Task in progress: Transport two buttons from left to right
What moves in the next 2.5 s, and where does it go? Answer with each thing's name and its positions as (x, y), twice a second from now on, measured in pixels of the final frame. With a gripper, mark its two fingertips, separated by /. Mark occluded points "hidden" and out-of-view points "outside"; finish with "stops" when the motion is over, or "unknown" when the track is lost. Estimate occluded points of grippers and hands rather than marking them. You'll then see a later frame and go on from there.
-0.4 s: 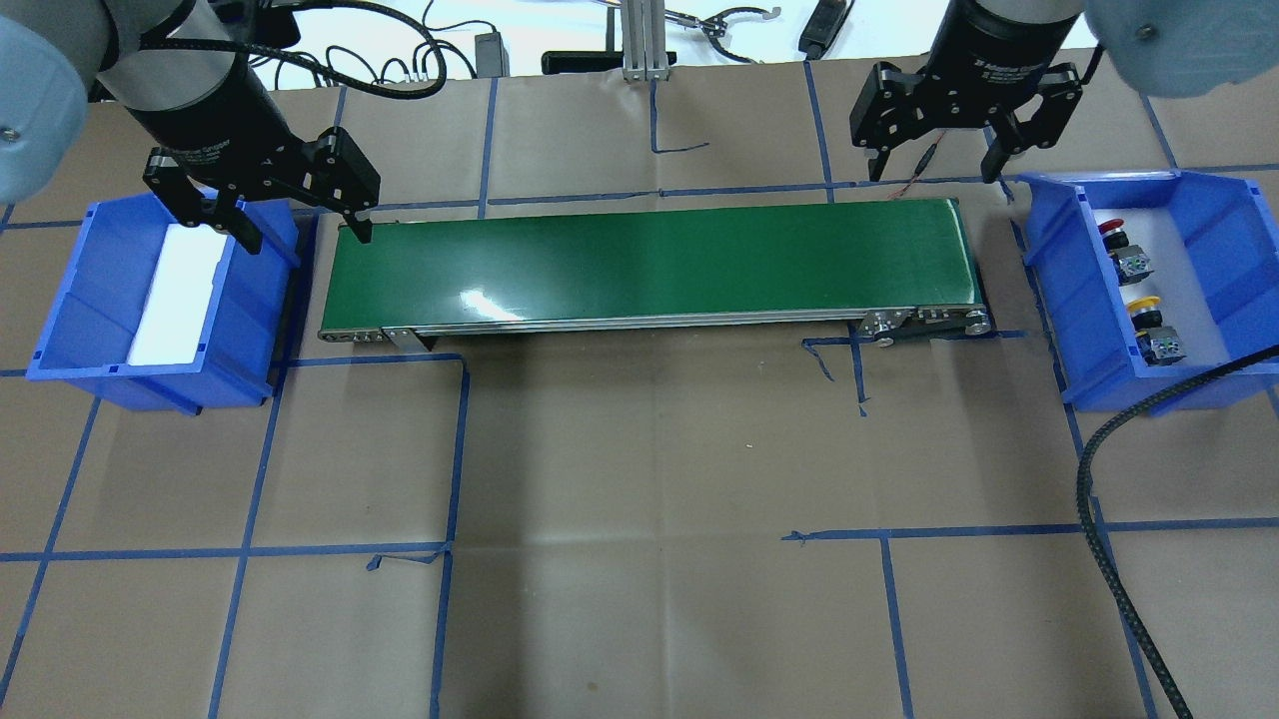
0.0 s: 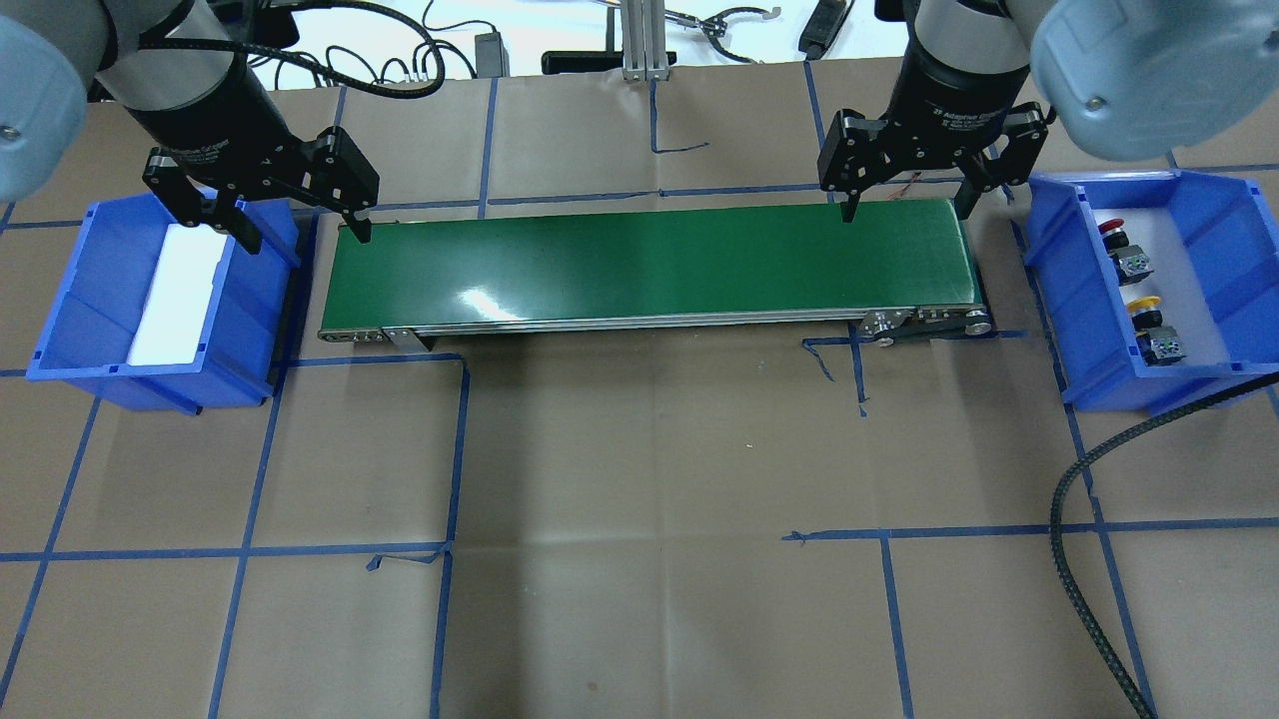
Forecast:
robot's right gripper: (852, 210)/(956, 209) (864, 234)/(972, 232) stops

